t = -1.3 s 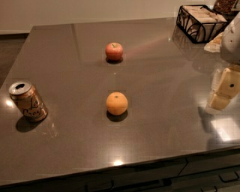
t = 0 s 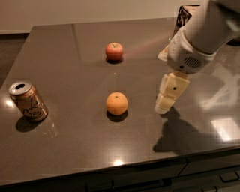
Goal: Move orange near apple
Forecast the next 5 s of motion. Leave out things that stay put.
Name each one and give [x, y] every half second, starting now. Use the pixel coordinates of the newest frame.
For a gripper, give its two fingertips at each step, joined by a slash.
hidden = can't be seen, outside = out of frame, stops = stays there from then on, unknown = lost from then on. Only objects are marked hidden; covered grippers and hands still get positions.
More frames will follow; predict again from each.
orange: [117, 104] [117, 104] [117, 104] [117, 104] [118, 102] [119, 99] [123, 89] [130, 77] [133, 68] [133, 62] [131, 60]
robot gripper: [160, 111]/[160, 57] [141, 117]/[140, 65] [128, 124]/[126, 72] [124, 125]/[121, 79] [121, 120]/[119, 83] [120, 111]/[119, 87] [123, 100]/[123, 83] [128, 85]/[128, 71] [130, 75]/[130, 62] [129, 68]/[130, 56] [127, 65]/[128, 54]

